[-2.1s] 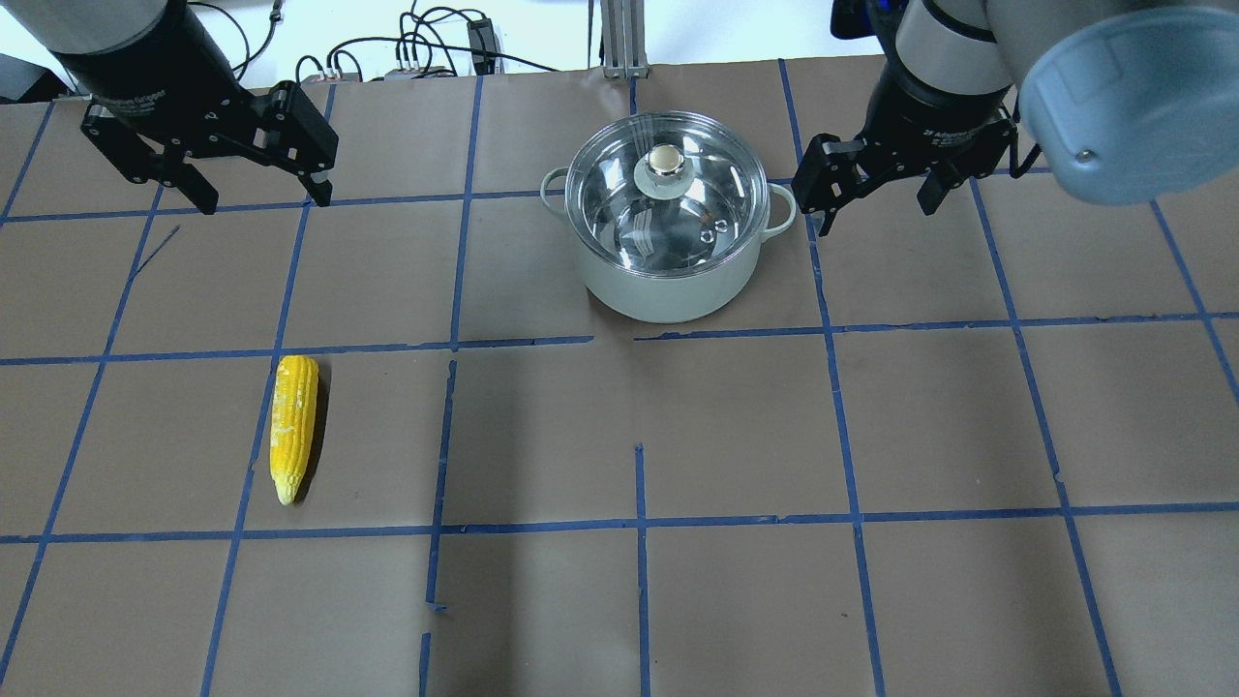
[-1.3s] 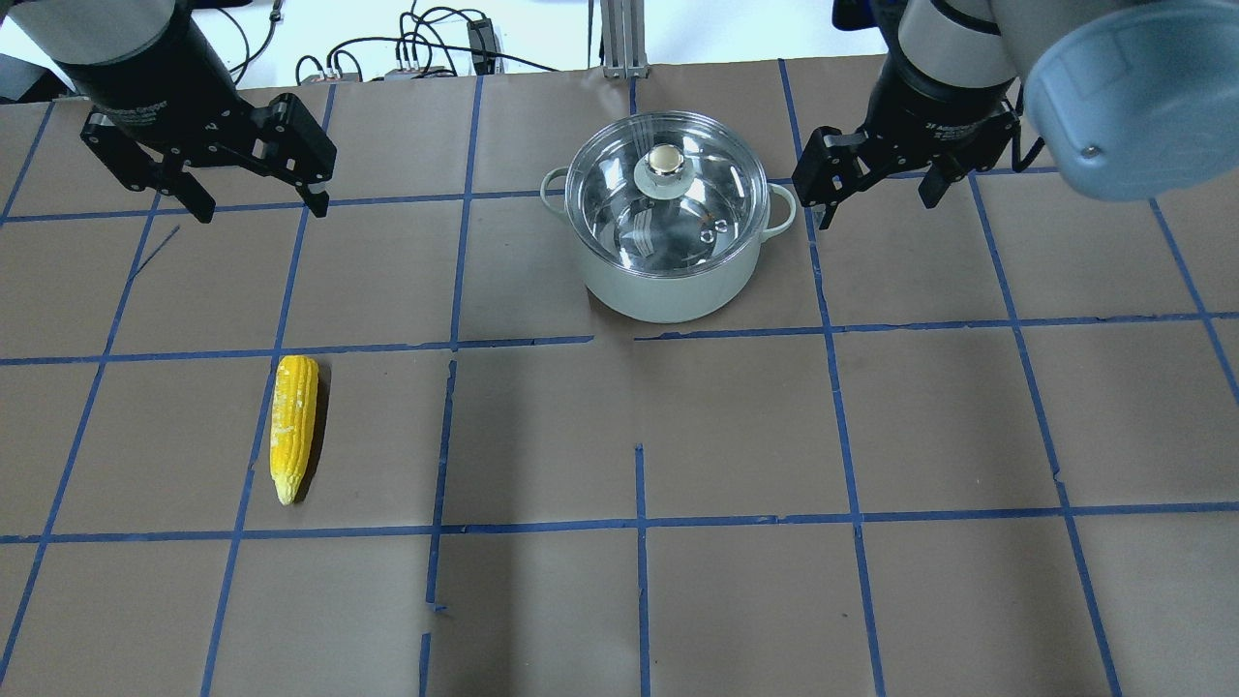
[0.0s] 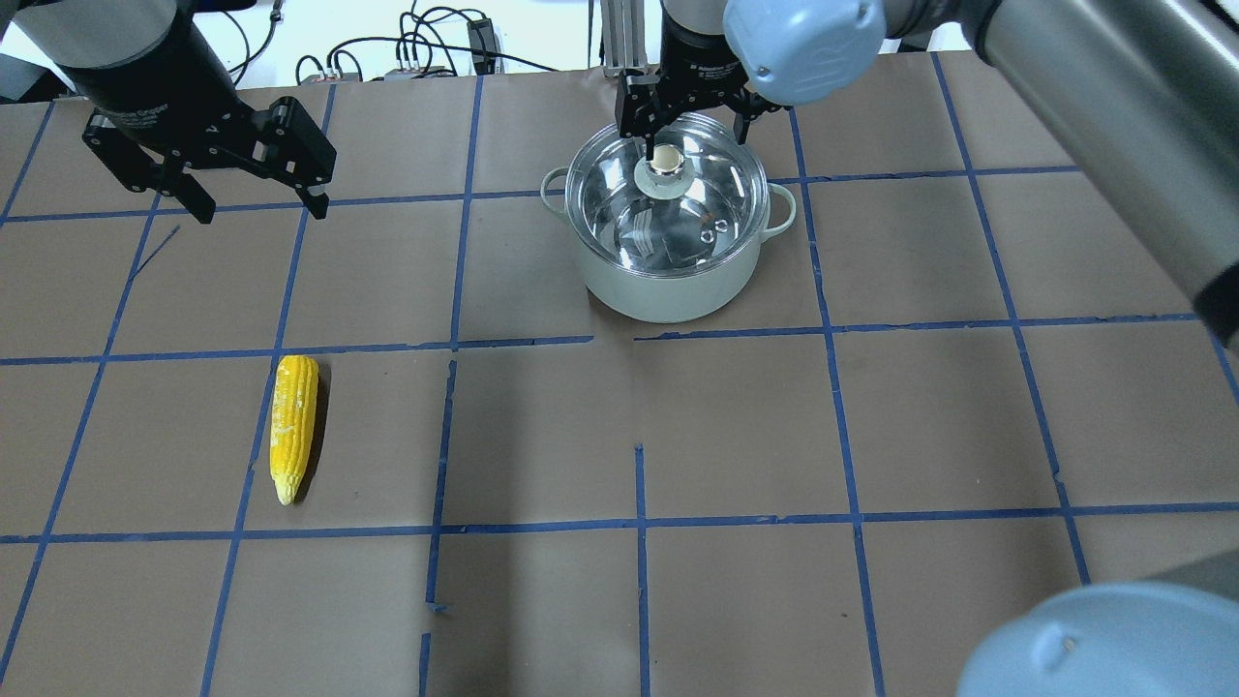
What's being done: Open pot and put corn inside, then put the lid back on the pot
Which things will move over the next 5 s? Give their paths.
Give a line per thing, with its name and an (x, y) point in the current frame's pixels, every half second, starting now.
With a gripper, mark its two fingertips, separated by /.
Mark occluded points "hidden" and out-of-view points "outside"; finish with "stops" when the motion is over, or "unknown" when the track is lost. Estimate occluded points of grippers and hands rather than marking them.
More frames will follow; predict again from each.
glass pot lid: (666, 190) (666, 190) (666, 190) (666, 190) (666, 190) (666, 190) (666, 190) (669, 190) (670, 170) (689, 138) (825, 50)
robot's left gripper: (214, 213)/(319, 208) (214, 212)/(320, 207) (215, 213)/(320, 208) (217, 214)/(321, 209) (218, 214)/(323, 209) (218, 214)/(323, 209) (218, 214)/(322, 209) (217, 213)/(322, 209) (213, 210)/(318, 205) (204, 213)/(308, 211) (183, 276)/(273, 274)
robot's right gripper: (654, 157)/(737, 143) (633, 166)/(709, 151) (630, 170)/(704, 153) (633, 176)/(707, 168) (632, 179)/(706, 173) (632, 173)/(705, 167) (637, 172)/(704, 166) (649, 173)/(690, 169) (650, 171)/(689, 167) (654, 118)/(698, 113) (798, 23)/(852, 11)

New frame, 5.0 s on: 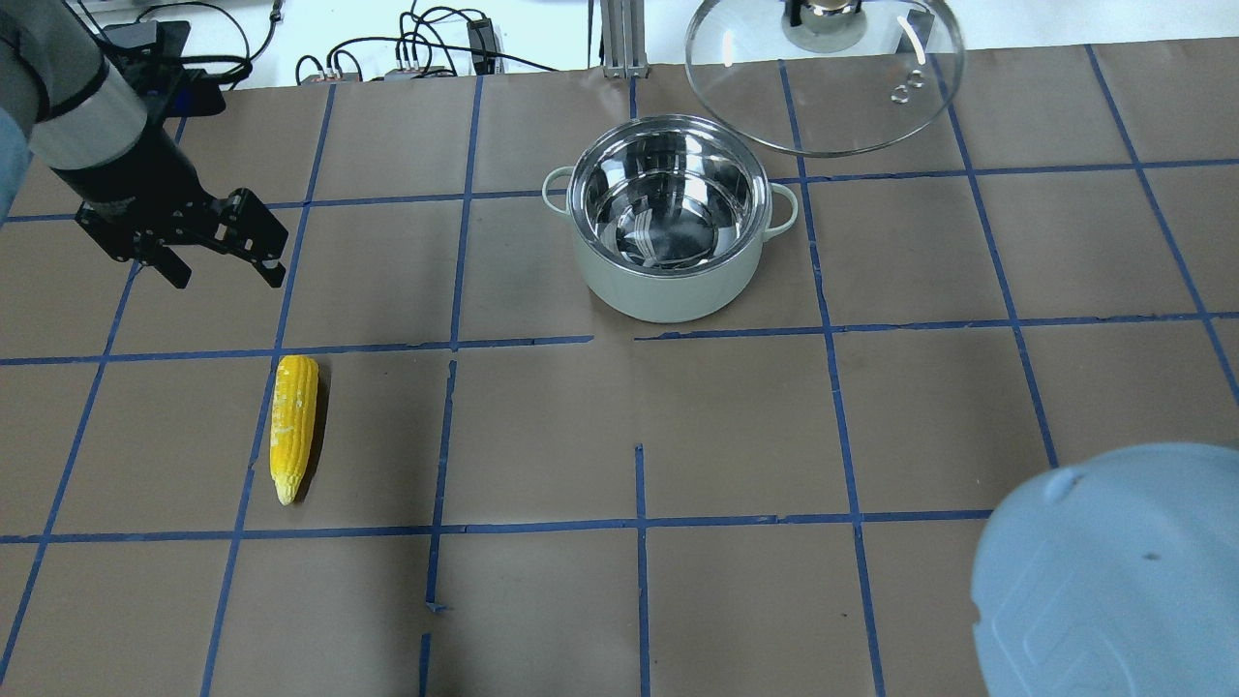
glass pot lid: (825, 50) (911, 33) (931, 37) (940, 44) (949, 50) (943, 52) (933, 54) (927, 56) (923, 58) (920, 62) (904, 60)
yellow corn cob: (292, 426) (292, 426) (298, 414) (305, 400) (312, 385) (394, 274) (524, 199) (596, 179) (641, 178) (674, 208) (687, 214)
robot's left gripper: (183, 276)/(273, 274) (203, 347)/(280, 343) (245, 385)/(313, 380) (264, 396)/(303, 393) (289, 349)/(318, 346) (368, 240)/(391, 236) (503, 159)/(525, 157) (594, 122)/(614, 120) (613, 136)/(633, 134) (592, 132)/(651, 131) (560, 114)/(635, 112)
robot's right gripper: (798, 23)/(852, 11) outside (950, 10)/(998, 10) (942, 23)/(989, 23) (933, 18)/(979, 16) (924, 19)/(971, 17) (915, 23)/(961, 21) (906, 27)/(952, 24) (904, 29)/(949, 26) (902, 34)/(947, 31) (886, 33)/(930, 29)

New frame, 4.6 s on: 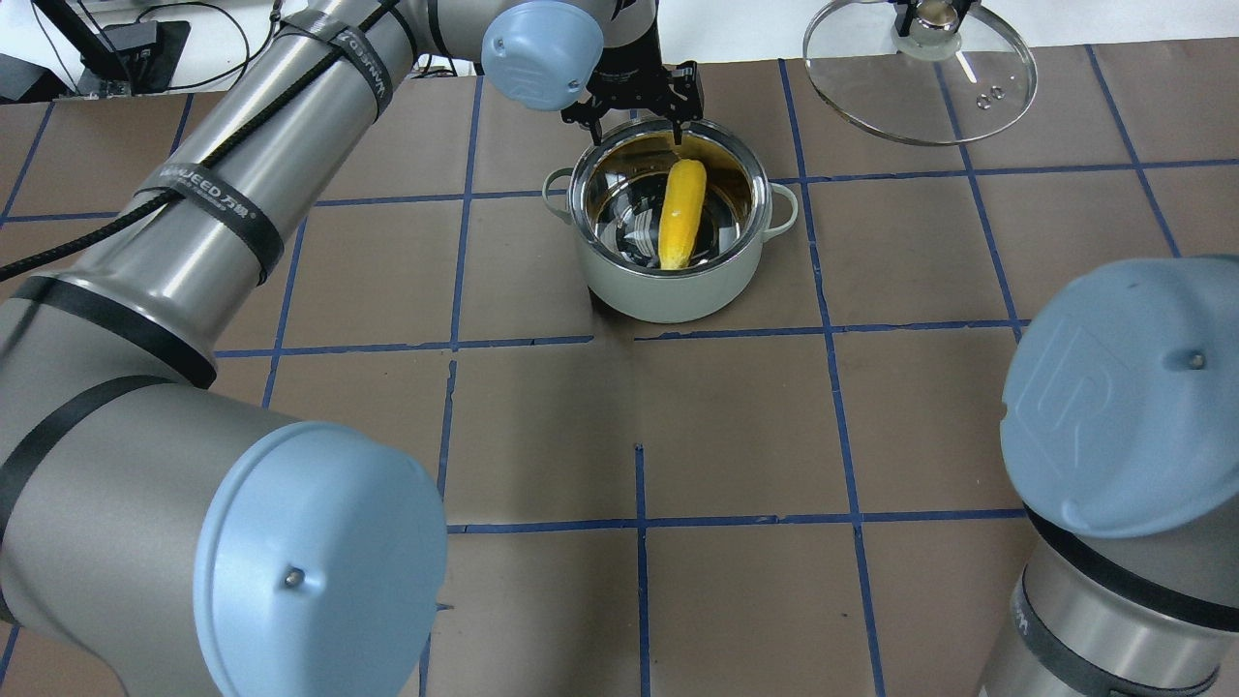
glass pot lid: (920, 62) (901, 60) (836, 85) (753, 140) (706, 192) (684, 206) (678, 206) (674, 204) (670, 201) stops
robot's left gripper: (588, 129)/(654, 128) (546, 110)/(621, 109) (396, 129)/(482, 125) (282, 190)/(378, 187) (248, 190)/(347, 185) (229, 169)/(332, 166) (233, 171)/(336, 167) stops
robot's right gripper: (902, 34)/(946, 31) (878, 33)/(922, 29) (793, 60)/(838, 55) (715, 134)/(759, 129) (682, 176)/(724, 172) (662, 187)/(703, 184) (659, 187)/(699, 184) (655, 184)/(695, 181) (649, 180)/(688, 177) stops

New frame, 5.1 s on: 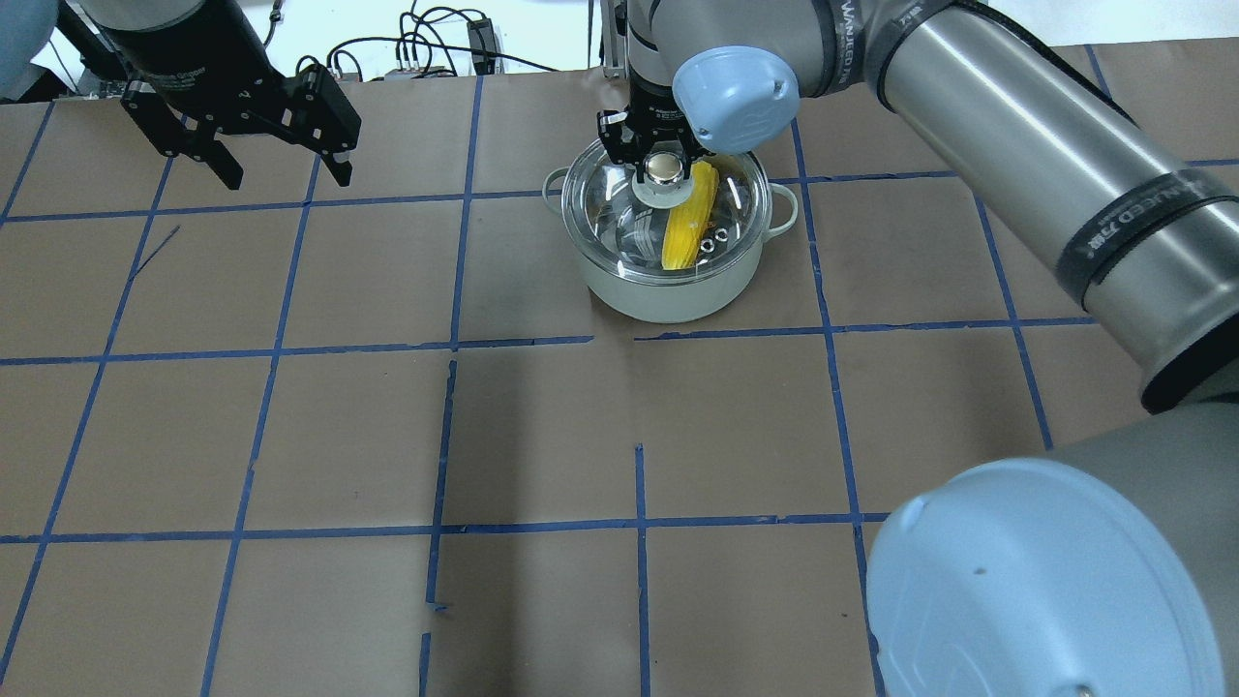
robot's right gripper: (644, 179)/(683, 176) (642, 173)/(682, 170) (646, 173)/(685, 169) (648, 173)/(687, 168) (645, 164)/(684, 160) (645, 163)/(684, 159) (632, 158)/(702, 151) (694, 120)/(774, 109) (806, 120)/(896, 113) (839, 186)/(938, 175) (849, 200)/(956, 186)

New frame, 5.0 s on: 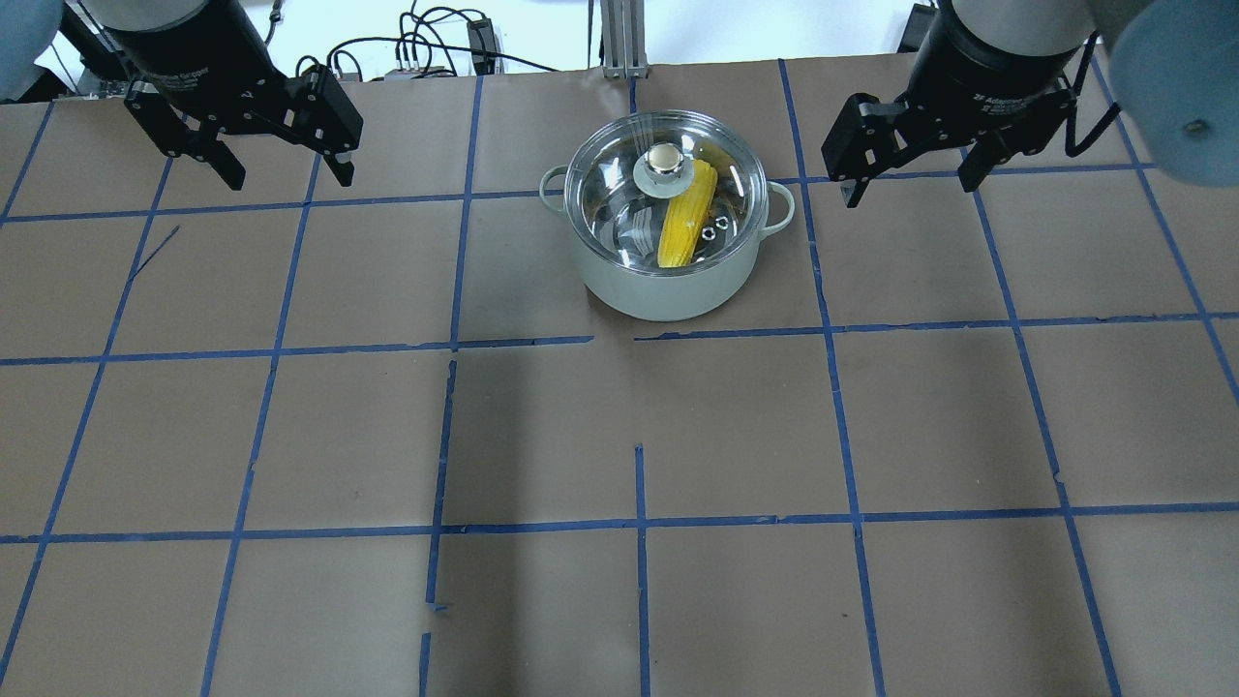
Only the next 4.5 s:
robot's right gripper: (849, 200)/(956, 186) (857, 191)/(968, 176) (860, 185)/(969, 169) stops

